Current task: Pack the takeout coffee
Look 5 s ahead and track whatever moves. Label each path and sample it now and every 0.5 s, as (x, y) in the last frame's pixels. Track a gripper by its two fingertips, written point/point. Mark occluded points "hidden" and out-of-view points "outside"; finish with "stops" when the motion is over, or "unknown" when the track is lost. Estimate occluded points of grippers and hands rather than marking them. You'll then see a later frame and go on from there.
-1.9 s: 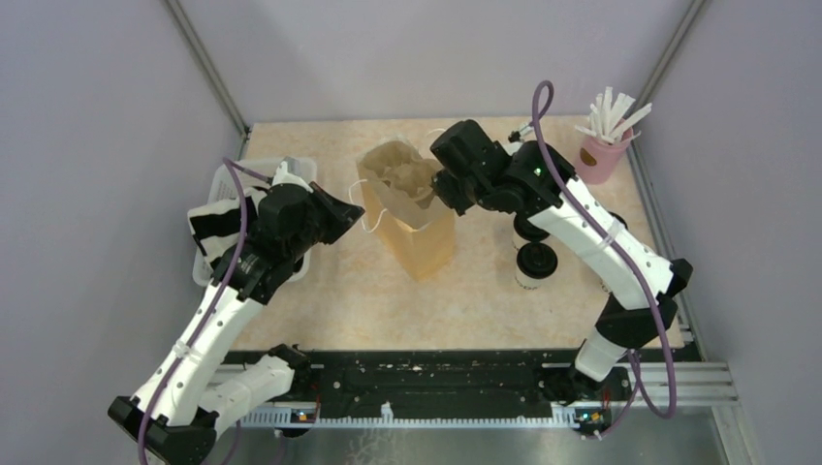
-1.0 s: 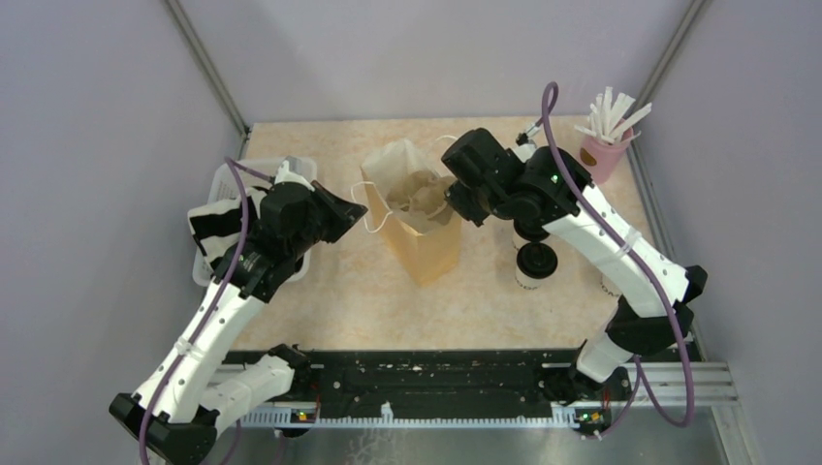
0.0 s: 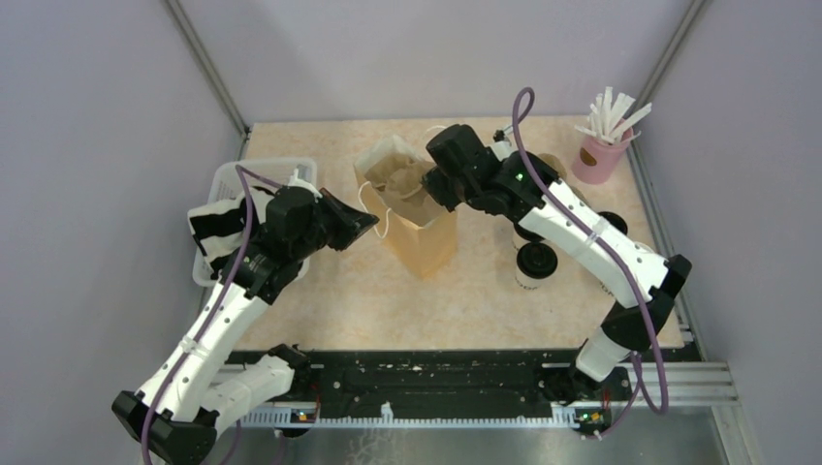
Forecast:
cardboard cup carrier: (403, 182) (405, 189) (414, 210) (417, 216) stops
robot's left gripper: (376, 218)/(376, 218) (376, 218)/(376, 218) (375, 216)/(375, 216) (375, 212)/(375, 212) (376, 195)/(376, 195) (374, 185)/(374, 185) (382, 192)/(382, 192) (385, 193)/(385, 193) stops
robot's right gripper: (425, 180)/(425, 180) (425, 187)/(425, 187) (424, 182)/(447, 211) (460, 185)/(498, 203) (464, 203)/(503, 197) (501, 220)/(545, 214) (526, 258)/(569, 259) (522, 257)/(561, 256) (524, 258)/(560, 257) stops

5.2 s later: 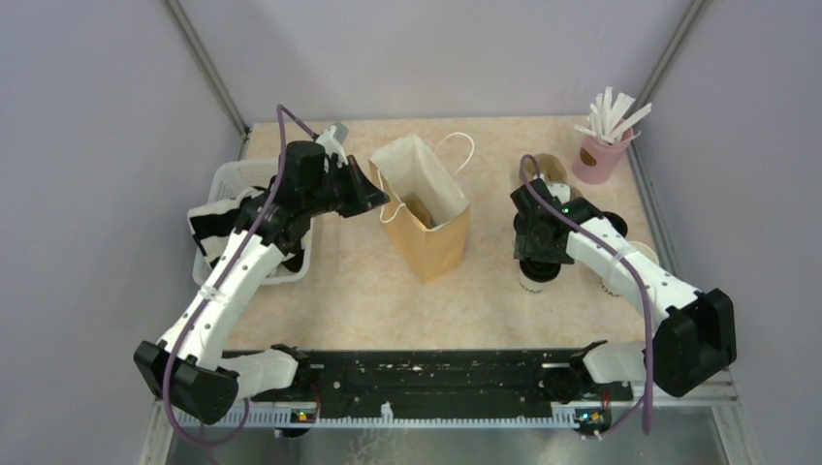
brown paper bag: (420, 207) (419, 207) (420, 207) (420, 207) (420, 207) (421, 204) (397, 205) (394, 207) (398, 212) (404, 222) (409, 232)
cardboard cup carrier: (419, 216) (419, 216) (419, 216) (419, 216) (419, 216) (419, 213) (397, 211) (388, 206) hidden hidden hidden
white coffee cup with black lid: (539, 268) (542, 274) (537, 252) (539, 254) (541, 248) (517, 204) (432, 218) hidden hidden hidden hidden
robot's left gripper: (388, 198)/(388, 198) (385, 198)/(390, 197) (349, 136)/(384, 137) (385, 135)/(406, 146) (398, 141)/(403, 144) (406, 142)/(406, 142) (371, 153)/(371, 153) (358, 169)/(358, 169) (348, 179)/(348, 179) (350, 195)/(350, 195) (358, 204)/(358, 204)
robot's right gripper: (528, 259)/(558, 262) (532, 262)/(562, 264) (530, 240)/(561, 241) (533, 242)/(564, 240) (536, 237)/(567, 232) (519, 200)/(547, 184) (434, 220)/(452, 188) (411, 233)/(425, 198) (396, 237)/(408, 202) (392, 247)/(399, 214) (405, 249)/(409, 216)

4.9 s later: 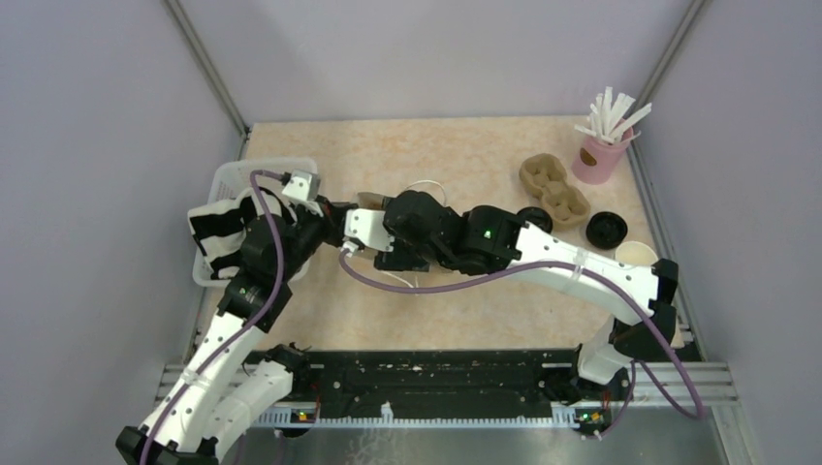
brown paper bag: (408, 231) (411, 236) (418, 241) (424, 238) (421, 237) (419, 234) (414, 231) (413, 229) (412, 226) stops
robot's left gripper: (357, 204)/(357, 204) (361, 205)/(361, 205) (371, 219)/(371, 219) (378, 216)/(378, 216) (380, 213)/(380, 213) (383, 215)/(383, 215) (370, 205)/(370, 205) (368, 221)/(370, 222) (371, 216)/(371, 216) stops
robot's right gripper: (405, 246)/(410, 214) (414, 256)/(416, 225) (425, 260)/(426, 230) (429, 263)/(429, 233) (444, 257)/(446, 228) (440, 252)/(441, 223) (431, 254)/(435, 226) (426, 256)/(430, 227) (419, 259)/(422, 229) (419, 243)/(423, 214) (435, 245)/(435, 217)

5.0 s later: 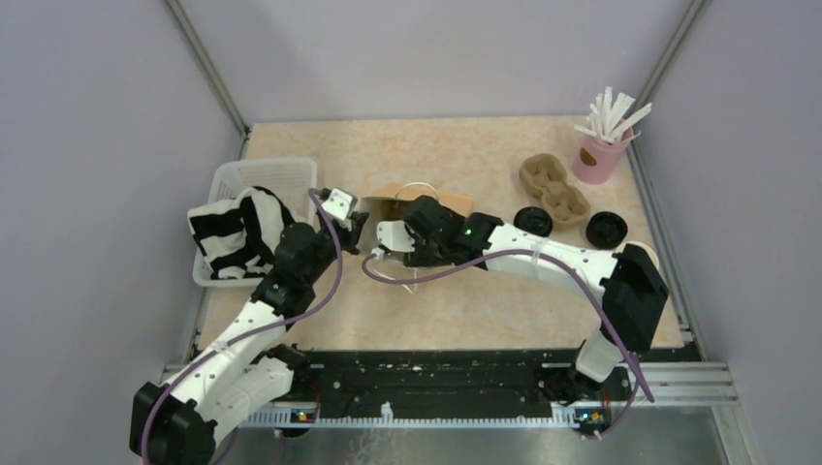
robot's right gripper: (434, 245)/(434, 217) (410, 220)/(412, 191) (426, 233)/(425, 206) (434, 224)/(435, 197) (431, 223)/(431, 197) (435, 221)/(435, 194) (436, 213)/(436, 186) (431, 213)/(431, 187) (431, 213)/(428, 188) (427, 210)/(424, 184) (428, 224)/(425, 197)

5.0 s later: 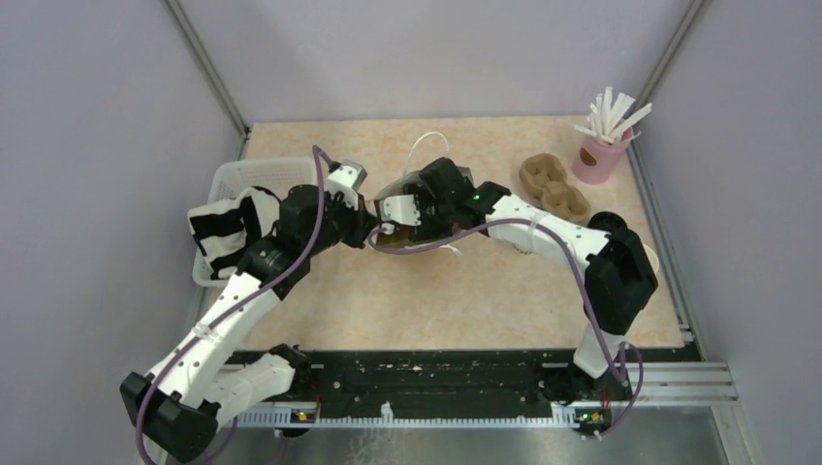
brown paper bag: (423, 209) (423, 224) (423, 239) (423, 239) (426, 243) (426, 245) (431, 249) (434, 249) stops
robot's left gripper: (379, 220)/(379, 220) (384, 235)/(384, 235) (366, 227)/(374, 229) (347, 220)/(364, 226) (342, 219)/(360, 225) (343, 220)/(360, 226) (362, 222)/(374, 227) (372, 231)/(381, 234) (373, 230)/(388, 234) (387, 244)/(400, 241) (401, 257)/(411, 251)
robot's right gripper: (428, 225)/(425, 198) (440, 258)/(436, 231) (438, 263)/(435, 237) (435, 262)/(433, 236) (439, 265)/(437, 238) (442, 266)/(442, 227) (438, 263)/(442, 224) (425, 232)/(437, 191) (447, 190)/(488, 160) (477, 210)/(520, 200) (437, 207)/(468, 203)

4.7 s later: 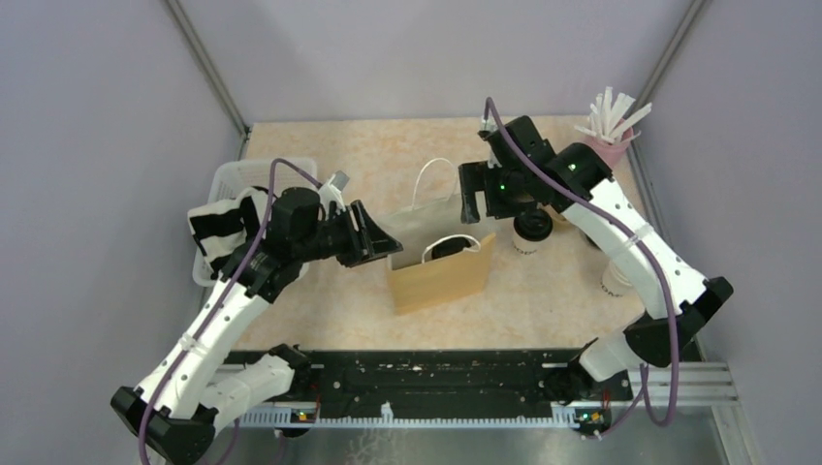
brown paper bag: (439, 253) (440, 250) (437, 236) (432, 229) (430, 229) (438, 231) stops
cardboard cup carrier: hidden (442, 257) (437, 246) (433, 240) (433, 240) (437, 243) (441, 243) stops
white coffee cup with black lid: (450, 253) (442, 240) (441, 229) (441, 225) (441, 225) (432, 228) stops
robot's left gripper: (390, 251)/(402, 246) (419, 266)/(431, 261) (417, 266)/(435, 263) (371, 197)/(402, 189) (395, 184)/(412, 179) (418, 225)/(432, 222) (412, 236)/(434, 241) (352, 172)/(384, 173) (341, 172)/(377, 168) (343, 180)/(378, 176) (344, 181)/(378, 176)
robot's right gripper: (464, 218)/(501, 212) (411, 190)/(440, 187) (413, 155)/(446, 149) (470, 161)/(511, 158) (461, 189)/(491, 203) (430, 165)/(454, 182) (429, 150)/(457, 160) (535, 178)/(577, 185) (522, 213)/(560, 213) (518, 217)/(552, 216) (519, 223)/(551, 221)

